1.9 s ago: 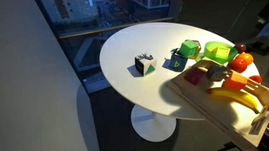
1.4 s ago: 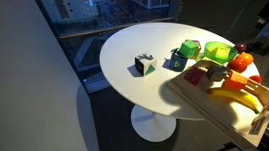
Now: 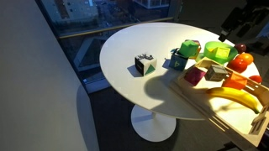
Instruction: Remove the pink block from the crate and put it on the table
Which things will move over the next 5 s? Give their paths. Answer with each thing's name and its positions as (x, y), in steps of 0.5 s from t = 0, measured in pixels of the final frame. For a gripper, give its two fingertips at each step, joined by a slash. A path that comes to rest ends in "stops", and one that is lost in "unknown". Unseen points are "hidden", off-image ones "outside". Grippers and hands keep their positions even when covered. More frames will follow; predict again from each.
gripper: (238, 36)/(221, 41) (230, 42)/(215, 47) (218, 52)/(203, 59) (208, 62)/(195, 70) (200, 67)/(188, 75) (197, 65)/(185, 74) (197, 64)/(186, 73) (197, 65)/(186, 74) (197, 63)/(185, 72) (198, 61)/(186, 69) (201, 63)/(189, 72)

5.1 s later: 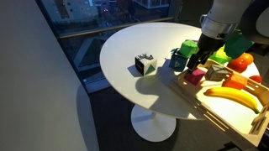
pink block: (195, 76) (195, 76) (195, 76) (195, 76) (195, 75) (197, 69) (196, 63) (190, 58) (179, 61) (168, 64) (164, 65)
gripper: (201, 63)/(190, 72) (202, 65)/(191, 73) (202, 66)/(191, 75) (201, 69)/(191, 77) (199, 70)/(192, 75) (200, 64)/(193, 69) (199, 57)/(192, 62) (195, 53)/(188, 57) (192, 49)/(182, 54) (195, 46)/(180, 53) (200, 47)/(185, 54)

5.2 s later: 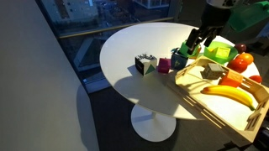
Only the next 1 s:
gripper: (205, 45)/(190, 53) (223, 41)/(207, 49) (243, 33)/(224, 40)

